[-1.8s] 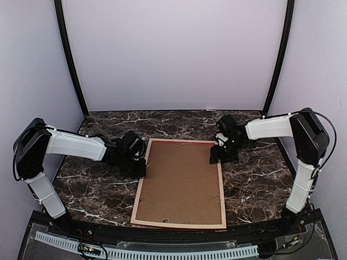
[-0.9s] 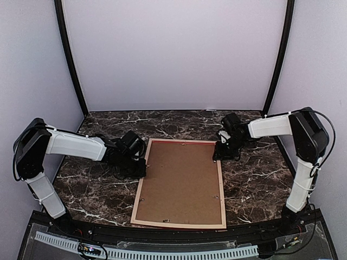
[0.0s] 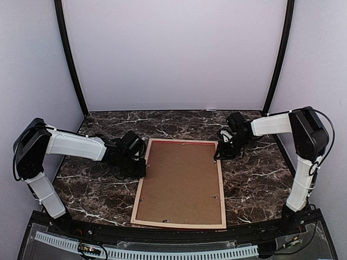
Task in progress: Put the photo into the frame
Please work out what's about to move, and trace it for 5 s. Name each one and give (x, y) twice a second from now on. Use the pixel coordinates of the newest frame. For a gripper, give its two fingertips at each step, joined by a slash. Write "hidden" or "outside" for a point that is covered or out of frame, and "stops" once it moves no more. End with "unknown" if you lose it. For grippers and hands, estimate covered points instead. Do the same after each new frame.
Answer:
robot's right gripper: (214, 159)/(220, 159) (213, 159)/(220, 159) (214, 160)/(220, 159) (215, 160)/(220, 160) (216, 161)/(222, 160) (218, 163)/(227, 164) (214, 170)/(222, 171) (208, 161)/(215, 162) (210, 153)/(222, 153) (210, 176)/(223, 175) (207, 189)/(220, 185)

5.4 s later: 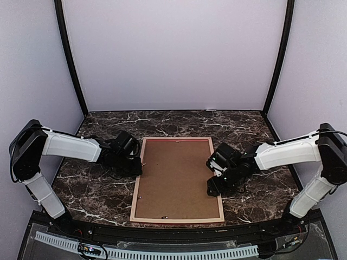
robot's left gripper: (138, 173)/(141, 173) (138, 173)/(141, 173) (138, 173)/(141, 173) (136, 172)/(139, 172) (136, 172)/(139, 172) (136, 172)/(139, 172) (135, 172)/(138, 172) (135, 172)/(138, 172) (135, 172)/(138, 172) (133, 174)/(147, 172) (135, 148)/(151, 148)
robot's right gripper: (208, 193)/(220, 189) (210, 191)/(218, 189) (212, 189)/(219, 188) (210, 187)/(217, 187) (209, 184)/(216, 185) (210, 185)/(216, 185) (211, 184)/(215, 185) (210, 184)/(216, 184) (210, 182)/(217, 182) (210, 173)/(214, 172) (211, 168)/(214, 167)

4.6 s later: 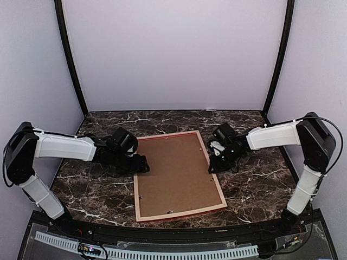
red picture frame: (173, 173) (172, 176) (171, 179) (171, 179) (173, 177) (178, 173) (182, 175) (183, 178) stops
robot's left gripper: (133, 171)/(149, 169) (134, 145)/(150, 144) (132, 144)/(146, 147) (132, 148)/(142, 150) (134, 150)/(139, 151) (131, 154)/(136, 154) (130, 170)/(136, 169) (126, 180)/(140, 179) (127, 172)/(142, 174) (129, 174)/(139, 176) (131, 176)/(138, 177)
robot's right gripper: (211, 171)/(214, 171) (211, 168)/(214, 167) (203, 168)/(208, 164) (205, 165)/(212, 159) (207, 156)/(218, 153) (219, 166)/(233, 168) (225, 178)/(238, 181) (228, 170)/(234, 170) stops

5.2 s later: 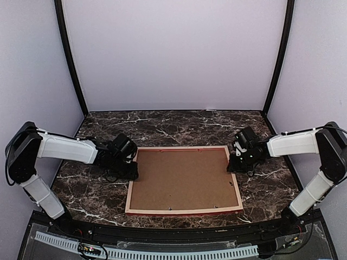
robot's left gripper: (131, 176)/(138, 177) (132, 177)/(136, 177) (132, 177)/(136, 177) (127, 177)/(139, 177) (121, 173)/(138, 173) (120, 175)/(136, 175) (125, 182)/(135, 183) (127, 178)/(132, 178) (128, 176)/(132, 176) (129, 176)/(133, 176) (130, 179)/(135, 179)
robot's right gripper: (228, 169)/(233, 170) (228, 169)/(233, 170) (228, 169)/(233, 170) (227, 169)/(233, 170) (229, 169)/(234, 170) (229, 171)/(235, 171) (228, 173)/(234, 174) (227, 172)/(239, 174) (227, 181)/(238, 181) stops

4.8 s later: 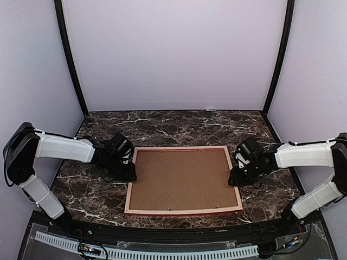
red picture frame: (182, 178) (182, 178) (181, 178) (181, 178) (181, 178) (181, 177) (177, 174) (174, 167) stops
robot's left gripper: (129, 179)/(136, 179) (131, 178)/(135, 178) (130, 177)/(134, 177) (129, 177)/(134, 177) (123, 175)/(138, 176) (121, 166)/(139, 168) (135, 156)/(153, 161) (149, 160)/(166, 170) (163, 168)/(176, 186) (177, 178)/(186, 202) (173, 176)/(180, 199)
robot's right gripper: (229, 183)/(238, 182) (230, 183)/(237, 182) (230, 182)/(235, 181) (226, 182)/(235, 181) (229, 183)/(240, 184) (230, 191)/(238, 191) (228, 183)/(232, 183) (224, 173)/(227, 172) (225, 169)/(228, 169) (225, 166)/(228, 166) (225, 169)/(228, 169)

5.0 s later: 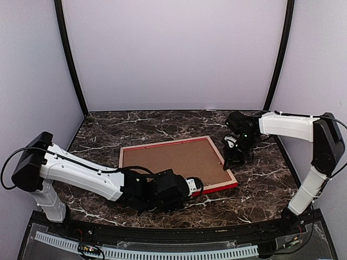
red picture frame: (173, 166) (173, 165) (172, 165) (170, 162) (168, 156) (165, 151) (161, 144) (158, 138) (165, 145) stops
robot's left gripper: (173, 176)/(180, 199) (171, 179)/(175, 194) (170, 187)/(171, 193) (169, 185)/(170, 191) (173, 170)/(175, 177) (173, 144)/(175, 151) (165, 128)/(167, 134) (154, 115)/(156, 121) (161, 119)/(163, 125) (164, 121)/(164, 126) (164, 121)/(165, 127)
robot's right gripper: (225, 169)/(228, 169) (223, 168)/(226, 168) (223, 167)/(226, 168) (221, 165)/(227, 166) (223, 143)/(230, 144) (231, 122)/(239, 124) (233, 99)/(242, 102) (223, 87)/(231, 82) (215, 107)/(220, 95) (209, 124)/(215, 109) (207, 127)/(212, 115)

